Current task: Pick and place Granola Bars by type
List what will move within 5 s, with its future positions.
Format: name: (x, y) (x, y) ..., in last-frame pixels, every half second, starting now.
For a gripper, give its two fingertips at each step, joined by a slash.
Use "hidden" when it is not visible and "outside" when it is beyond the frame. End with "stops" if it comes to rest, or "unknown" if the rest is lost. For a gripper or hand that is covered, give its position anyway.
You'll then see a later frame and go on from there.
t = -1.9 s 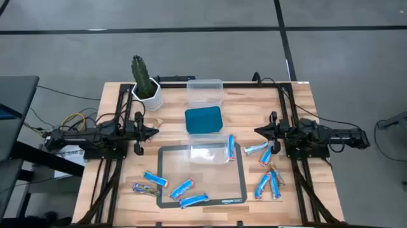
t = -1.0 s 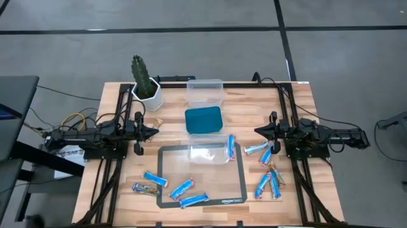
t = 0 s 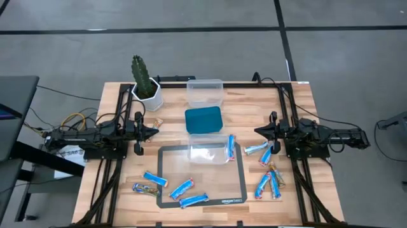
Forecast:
blue and orange granola bar: (153, 130) (153, 130) (153, 130) (153, 130) (153, 130) (153, 130) (153, 130) (153, 130) hidden hidden (179, 106)
robot's left gripper: (159, 131)/(159, 131) (160, 129)/(160, 129) (163, 133)/(163, 133) (160, 117)/(160, 117) (157, 116)/(160, 118) (155, 123)/(158, 126) (152, 127)/(155, 129) (150, 130)/(153, 133) (153, 133)/(155, 135) (167, 126)/(168, 127) (181, 106)/(182, 107)

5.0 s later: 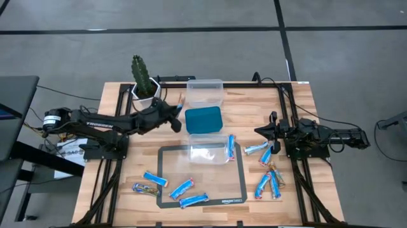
blue and orange granola bar: (179, 106) (193, 94) (197, 92) (201, 92) (200, 98) stops
robot's left gripper: (181, 106)/(182, 107) (194, 93)/(195, 94) (203, 87)/(204, 89) (198, 87)/(199, 90) (193, 91)/(195, 97) (179, 117)/(181, 123) (167, 134)/(169, 140) (168, 143)/(168, 149) (163, 165)/(161, 171) (156, 174)/(154, 181) (155, 174)/(152, 183)

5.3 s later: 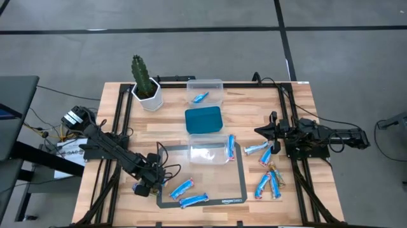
blue and orange granola bar: (155, 179) (156, 179) (168, 171) (177, 146) (186, 111) (190, 84) (200, 84) (203, 86) (203, 85) (202, 91) (201, 95)
robot's left gripper: (155, 175)/(153, 182) (155, 178)/(154, 180) (167, 173)/(167, 176) (184, 146)/(185, 149) (188, 108)/(189, 110) (190, 82)/(192, 84) (201, 76)/(202, 79) (201, 86)/(202, 88) (200, 82)/(201, 85) (199, 82)/(201, 88) (201, 106)/(202, 113)

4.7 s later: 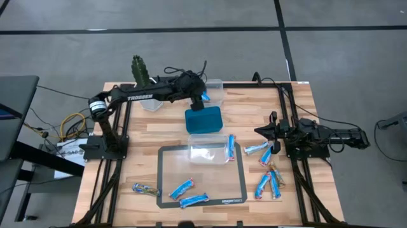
robot's left gripper: (201, 87)/(202, 93) (195, 124)/(196, 131) (174, 159)/(173, 166) (160, 174)/(159, 180) (149, 186)/(148, 193) (151, 188)/(149, 195) (152, 189)/(151, 194) (156, 191)/(155, 194) (165, 180)/(165, 184) (156, 187)/(156, 192) (159, 186)/(157, 193)

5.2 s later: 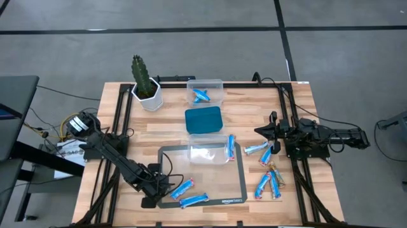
blue and brown granola bar: hidden hidden hidden hidden (184, 117) (185, 108) (191, 107) (201, 113) (204, 117) (206, 120) (207, 121)
robot's left gripper: (159, 186)/(158, 193) (159, 186)/(158, 193) (159, 189)/(159, 191) (174, 177)/(174, 178) (187, 130)/(187, 132) (188, 106)/(188, 108) (195, 105)/(196, 106) (203, 113)/(203, 114) (202, 114)/(202, 115) (201, 111)/(202, 117) (190, 128)/(191, 134)

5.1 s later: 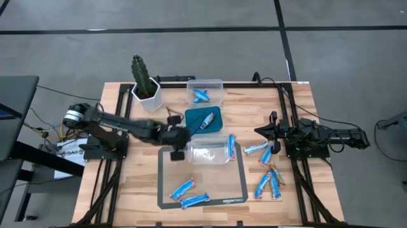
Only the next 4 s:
blue and red granola bar: (182, 189) (182, 189) (182, 189) (182, 189) (184, 190) (184, 189) (183, 189) (188, 169) (193, 149)
robot's left gripper: (187, 134)/(187, 140) (179, 167)/(179, 173) (177, 181)/(177, 187) (179, 182)/(181, 190) (180, 185)/(181, 195) (180, 187)/(181, 194) (181, 191)/(181, 194) (187, 172)/(188, 174) (193, 151)/(193, 153)

